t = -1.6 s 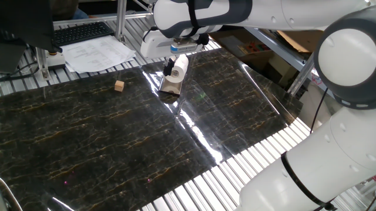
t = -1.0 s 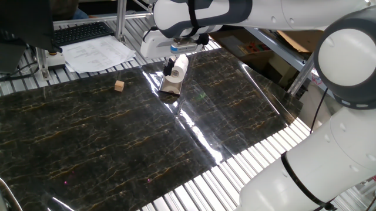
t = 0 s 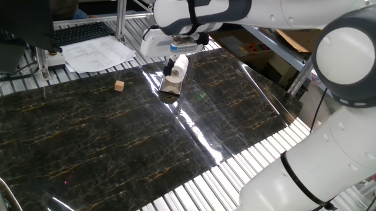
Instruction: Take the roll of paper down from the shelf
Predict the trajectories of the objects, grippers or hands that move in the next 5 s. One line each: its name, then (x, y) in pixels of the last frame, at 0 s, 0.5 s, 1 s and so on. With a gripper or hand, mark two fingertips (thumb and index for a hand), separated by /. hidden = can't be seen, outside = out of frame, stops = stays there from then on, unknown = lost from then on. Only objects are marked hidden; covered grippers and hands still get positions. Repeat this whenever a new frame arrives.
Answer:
gripper: (167, 74)/(167, 74) (167, 75)/(167, 75) (169, 72)/(169, 72) (169, 66)/(169, 66) stops

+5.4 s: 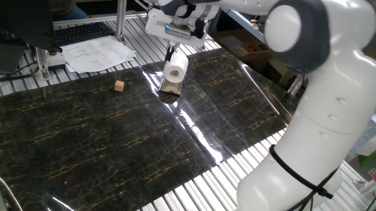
gripper: (168, 60)/(168, 60) (169, 59)/(169, 59) (171, 57)/(171, 57) (173, 55)/(173, 55) (175, 54)/(175, 54) (177, 52)/(177, 52) (178, 50)/(178, 50) stops

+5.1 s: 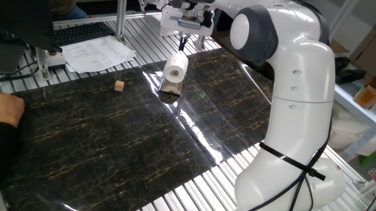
human hand: (5, 95)/(13, 97) (5, 95)/(13, 97) (5, 95)/(13, 97) (5, 95)/(13, 97) (5, 95)/(13, 97) (5, 95)/(13, 97) (5, 95)/(13, 97) (32, 94)/(40, 96) (142, 89)/(151, 90) (152, 86)/(159, 87) (137, 87)/(145, 88)
gripper: (181, 50)/(181, 50) (181, 51)/(181, 51) (180, 52)/(180, 52) (178, 55)/(178, 55) (178, 55)/(178, 55) (178, 55)/(178, 55) (178, 55)/(178, 55) (182, 56)/(174, 54) (186, 59)/(168, 56) (188, 60)/(170, 57) (188, 62)/(170, 59)

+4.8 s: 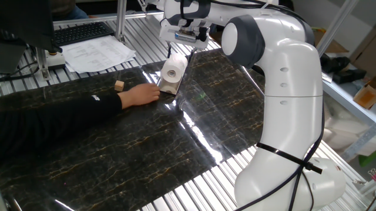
human hand: (151, 86)/(158, 86) (116, 89)/(125, 90) (28, 99)/(37, 98) (27, 102)/(35, 101) (25, 104)/(32, 103) stops
gripper: (188, 61)/(170, 58) (187, 63)/(169, 59) (186, 65)/(169, 61) (186, 66)/(168, 62) (185, 67)/(168, 63) (185, 68)/(167, 63) stops

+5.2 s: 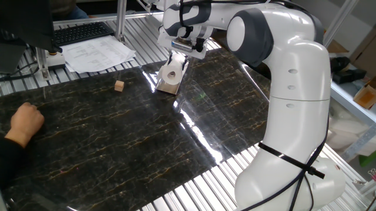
white paper roll: (174, 69) (172, 71) (170, 74) (170, 75) (167, 80) (163, 84) (162, 89) (162, 92) (163, 93) (160, 94) (157, 95)
gripper: (181, 69)/(170, 65) (179, 70)/(168, 67) (178, 73)/(166, 69) (177, 75)/(165, 72) (173, 79)/(162, 76) (171, 83)/(159, 80) (169, 87)/(157, 85) (169, 89)/(157, 90) (170, 88)/(158, 90) (170, 88)/(158, 90) (166, 89)/(155, 92)

